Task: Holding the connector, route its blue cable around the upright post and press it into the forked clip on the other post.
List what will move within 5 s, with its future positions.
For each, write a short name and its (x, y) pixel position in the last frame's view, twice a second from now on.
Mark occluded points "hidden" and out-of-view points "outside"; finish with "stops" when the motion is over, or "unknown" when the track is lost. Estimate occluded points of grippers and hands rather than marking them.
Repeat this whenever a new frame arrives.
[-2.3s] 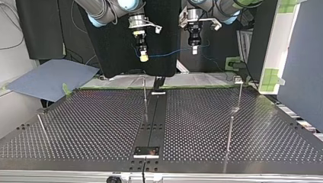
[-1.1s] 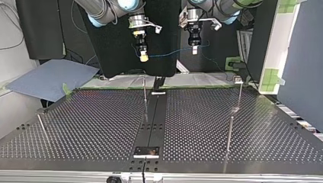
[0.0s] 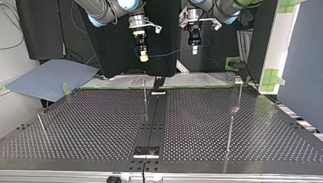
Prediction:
thin blue cable: (182, 50) (182, 50) (182, 50) (182, 50) (182, 49) (183, 48) (183, 48) (186, 59) (190, 71) (196, 84) (206, 99)
robot's left gripper: (194, 53) (194, 53) (194, 53) (194, 53) (195, 52) (196, 49) (196, 51) (205, 59) (216, 74) (230, 88) (254, 105)
robot's right gripper: (144, 58) (144, 58) (144, 58) (144, 58) (145, 59) (146, 56) (146, 57) (147, 67) (146, 81) (147, 93) (149, 107)

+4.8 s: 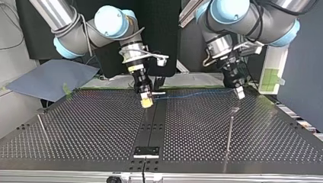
thin blue cable: (202, 92) (211, 108) (220, 125) (221, 130) (220, 131) (218, 133) (217, 132) (217, 129) (216, 129) (213, 128) (210, 124)
robot's left gripper: (242, 97) (264, 118) (275, 141) (292, 155) (266, 151) (258, 143) (250, 137) (246, 136) (243, 134) (236, 131) (235, 131)
robot's right gripper: (148, 102) (153, 115) (161, 122) (163, 125) (163, 125) (159, 124) (161, 115) (164, 106) (165, 95) (164, 84) (158, 72)

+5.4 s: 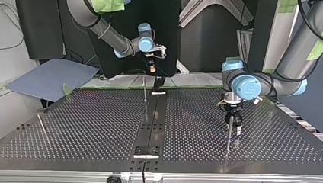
thin blue cable: (207, 121) (204, 120) (203, 120) (202, 124) (201, 124) stops
robot's left gripper: (235, 131) (235, 131) (235, 130) (236, 130) (236, 129) (236, 129) (236, 129) (236, 129) (235, 130) (246, 127) (246, 128)
robot's right gripper: (153, 68) (146, 66) (145, 66) (141, 68) (136, 62) (133, 59) (129, 62) (128, 65) stops

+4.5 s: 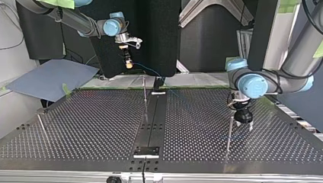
robot's left gripper: (246, 127) (246, 128) (245, 126) (246, 123) (247, 120) (243, 114) (251, 106) (271, 117) (248, 125) (250, 133) (249, 128)

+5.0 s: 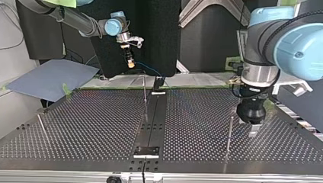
robot's left gripper: (249, 128) (238, 116) (241, 114) (247, 111) (246, 110) (238, 116) (214, 118) (192, 117) (189, 119) (201, 121) (206, 126)

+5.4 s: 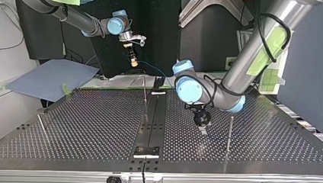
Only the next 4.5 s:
robot's left gripper: (206, 129) (204, 125) (200, 120) (193, 110) (185, 99) (178, 89) (171, 84) (164, 77) (157, 73) (154, 75)

